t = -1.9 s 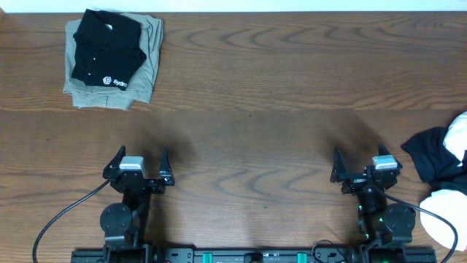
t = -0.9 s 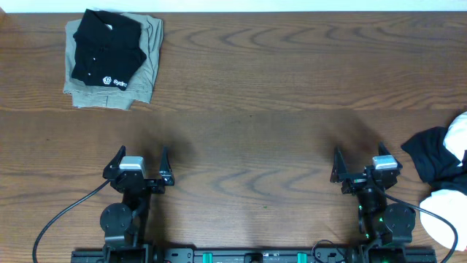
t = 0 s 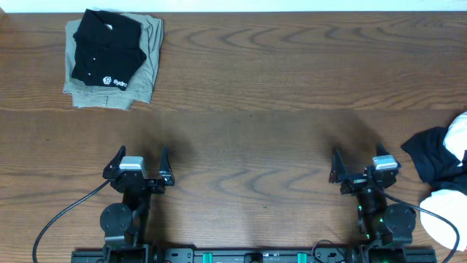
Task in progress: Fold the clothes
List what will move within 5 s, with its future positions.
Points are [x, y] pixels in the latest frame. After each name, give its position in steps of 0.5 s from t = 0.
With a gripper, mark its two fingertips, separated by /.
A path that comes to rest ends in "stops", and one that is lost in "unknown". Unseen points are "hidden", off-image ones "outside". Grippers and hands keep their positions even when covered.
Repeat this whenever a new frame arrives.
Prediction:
white t-shirt: [451, 196] [451, 196] [451, 196] [451, 196] [451, 196] [451, 196] [451, 196] [451, 196] [451, 193] [447, 173] [442, 152]
black garment with red trim: [440, 161] [440, 161] [440, 161] [440, 161] [440, 161] [440, 161] [440, 161] [440, 161] [440, 161] [431, 162] [424, 162]
robot's right gripper: [334, 148]/[373, 143] [312, 162]/[336, 147] [342, 150]/[376, 149] [382, 112]/[424, 130] [433, 132]/[464, 163] [464, 138]/outside [458, 132]/outside [460, 139]/outside outside outside outside

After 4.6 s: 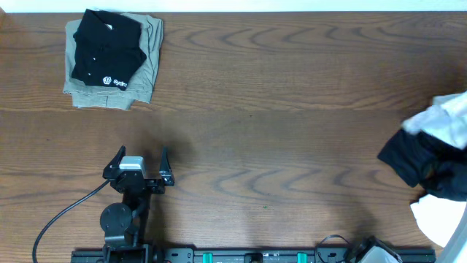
white t-shirt: [445, 167] [441, 149] [452, 128] [448, 124] [404, 89] [319, 93] [277, 103] [269, 104] stops
black garment with red trim: [428, 162] [424, 162] [425, 153] [419, 156] [423, 159] [423, 154] stops
robot's right gripper: outside outside outside outside outside [262, 4]/[262, 4] [213, 40]/[233, 38] [314, 55]/[337, 58] [356, 103]/[367, 107] [374, 120]/[374, 120] [380, 141]/[380, 141]

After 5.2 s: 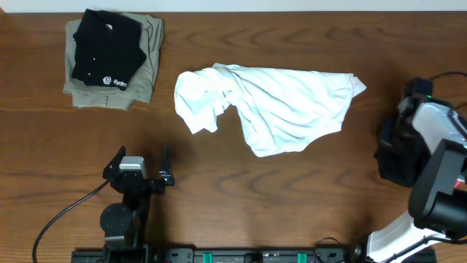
black garment with red trim: [423, 153] [423, 153] [423, 154] [425, 155] [427, 156] [437, 160] [441, 167] stops
robot's right gripper: [397, 150]/[397, 150] [426, 146]/[426, 146] [399, 105]/[400, 106] [381, 120]/[381, 120] [406, 139]/[406, 139] [433, 157]/[433, 157] [350, 100]/[374, 111] [287, 133]/[307, 139] [289, 140]/[309, 149] stops

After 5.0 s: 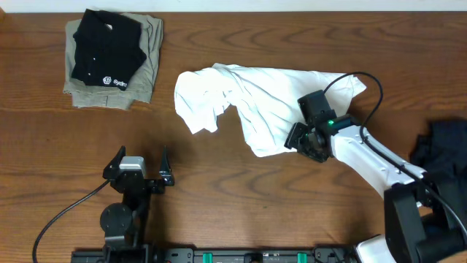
white t-shirt: [268, 104] [268, 104] [269, 104] [274, 111] [301, 120] stops
robot's left gripper: [127, 147]/[165, 147] [127, 147]/[165, 147] [127, 147]/[165, 147] [127, 147]/[165, 147] [127, 147]/[165, 147] [127, 147]/[166, 147] [158, 147]/[184, 150] [166, 153]/[196, 160] [177, 148]/[209, 151] [196, 138]/[227, 141] [201, 145]/[228, 143]
robot's right gripper: [289, 143]/[307, 152] [291, 143]/[302, 149] [300, 148]/[300, 148] [338, 134]/[338, 134] [365, 133]/[376, 139] [338, 139]/[357, 148] [295, 147]/[320, 152] [286, 142]/[314, 146] [286, 142]/[314, 147] [280, 148]/[307, 153] [272, 151]/[299, 153]

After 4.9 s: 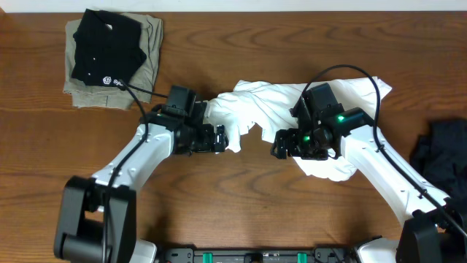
white t-shirt: [303, 122] [303, 122] [303, 122] [303, 122] [303, 122] [303, 122] [303, 122] [303, 122] [304, 123] [304, 123] [285, 126]
robot's left gripper: [199, 145]/[228, 143] [206, 140]/[229, 137] [215, 144]/[226, 142] [221, 142]/[222, 142] [221, 143]/[222, 142] [221, 143]/[222, 143] [221, 139]/[222, 139] [221, 139]/[222, 139] [221, 139]/[222, 139] [220, 138]/[220, 138] [208, 136]/[209, 136]
robot's right gripper: [272, 151]/[299, 153] [273, 151]/[300, 153] [275, 151]/[298, 153] [280, 158]/[304, 159] [289, 168]/[311, 169] [303, 167]/[303, 167] [294, 167]/[314, 166] [292, 167]/[310, 164] [298, 165]/[306, 164] [306, 163]/[306, 163] [311, 135]/[311, 135]

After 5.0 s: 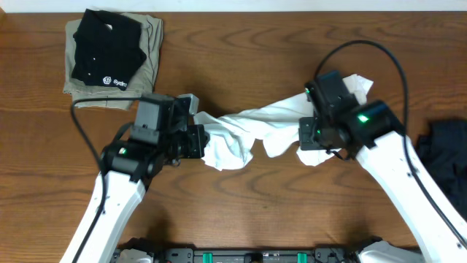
white t-shirt: [285, 126] [279, 129] [282, 129] [271, 141] [300, 155] [306, 159] stops
robot's left gripper: [208, 136]/[209, 136] [181, 137]/[182, 137] [168, 127]/[169, 127] [157, 129]/[161, 129] [144, 129]/[180, 127] [194, 129]/[224, 131] [236, 137]/[261, 140] [250, 142]/[273, 145] [258, 145]/[280, 147] [264, 148]/[281, 149] [274, 149]/[274, 149]
robot's right gripper: [311, 135]/[311, 135] [376, 116]/[376, 116] [398, 99]/[398, 99] [405, 97]/[405, 97] [403, 99]/[403, 99] [399, 98]/[399, 98] [393, 95]/[393, 95] stops

